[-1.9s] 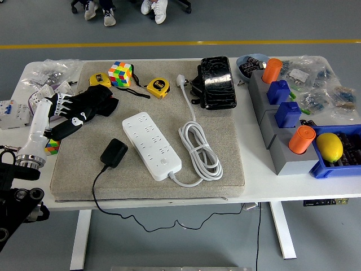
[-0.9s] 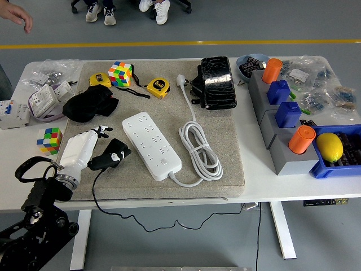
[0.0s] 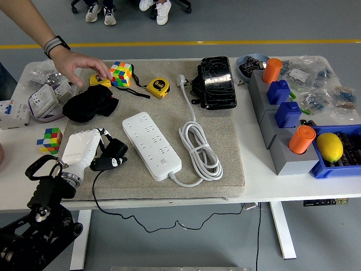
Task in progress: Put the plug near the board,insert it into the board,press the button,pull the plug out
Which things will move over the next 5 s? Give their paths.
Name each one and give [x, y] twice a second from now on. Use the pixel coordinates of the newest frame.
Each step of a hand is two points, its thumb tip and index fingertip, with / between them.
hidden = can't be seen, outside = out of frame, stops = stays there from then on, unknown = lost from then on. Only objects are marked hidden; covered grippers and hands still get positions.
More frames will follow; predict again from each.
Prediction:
black power adapter plug: [114, 153] [122, 144] [130, 142] [135, 143] [135, 145] [133, 146] [134, 147] [133, 146] [132, 147] stops
white and black robot hand: [127, 159]/[112, 140] [133, 151]/[122, 129] [141, 149]/[131, 127] [145, 150]/[136, 127] [144, 151]/[136, 129] [143, 153]/[135, 131] [142, 153]/[135, 132] [140, 152]/[133, 131] [139, 153]/[133, 133] [138, 155]/[132, 134] [137, 156]/[131, 134]
human hand: [82, 85]/[107, 78] [117, 133]/[154, 114] [120, 134]/[153, 117] [122, 135]/[153, 118] stops

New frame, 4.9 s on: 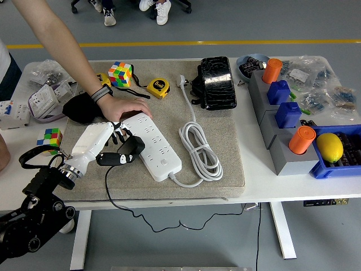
white and black robot hand: [137, 156]/[131, 135] [136, 155]/[131, 132] [136, 154]/[131, 130] [136, 153]/[130, 127] [141, 160]/[136, 137] [139, 161]/[136, 140] [144, 159]/[139, 138] [150, 159]/[144, 136] [154, 156]/[148, 134] [161, 142]/[155, 119] [180, 172]/[180, 147]

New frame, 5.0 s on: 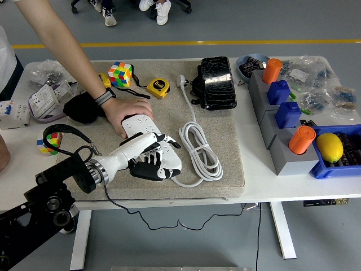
white and black robot hand: [180, 172]/[180, 147] [169, 182]/[175, 155] [160, 188]/[170, 160] [155, 190]/[166, 161] [155, 191]/[165, 161] [165, 154]/[165, 138] [154, 137]/[148, 124] [147, 126]/[138, 115] [151, 129]/[141, 119] [170, 165]/[174, 151] [159, 185]/[167, 159]

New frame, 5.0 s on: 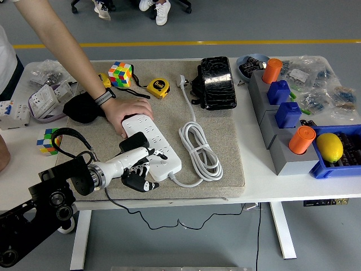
black power adapter plug: [134, 146] [134, 146] [134, 146] [134, 146] [134, 146] [134, 146] [134, 146] [134, 146] [134, 146] [134, 142] [122, 136]
white and black robot hand: [159, 185]/[167, 159] [158, 187]/[167, 162] [158, 187]/[167, 162] [160, 161]/[163, 141] [148, 117]/[141, 113] [147, 127]/[140, 115] [146, 141]/[138, 121] [146, 151]/[138, 128] [146, 150]/[138, 129] [145, 146]/[138, 128] [131, 141]/[125, 123]

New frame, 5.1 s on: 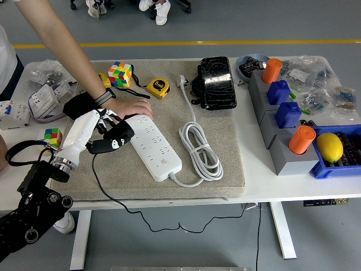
black power adapter plug: [119, 135] [105, 142] [105, 146] [105, 148] stops
white and black robot hand: [128, 139]/[122, 121] [116, 145]/[107, 128] [115, 143]/[106, 125] [106, 130]/[95, 112] [85, 105]/[73, 91] [77, 100]/[67, 87] [75, 102]/[65, 89] [73, 105]/[63, 91] [68, 110]/[60, 96] [70, 106]/[61, 93] [69, 97]/[60, 85]
human hand: [125, 137]/[153, 120] [125, 137]/[153, 119] [117, 99]/[133, 93] [112, 76]/[121, 77] outside outside outside outside outside outside outside

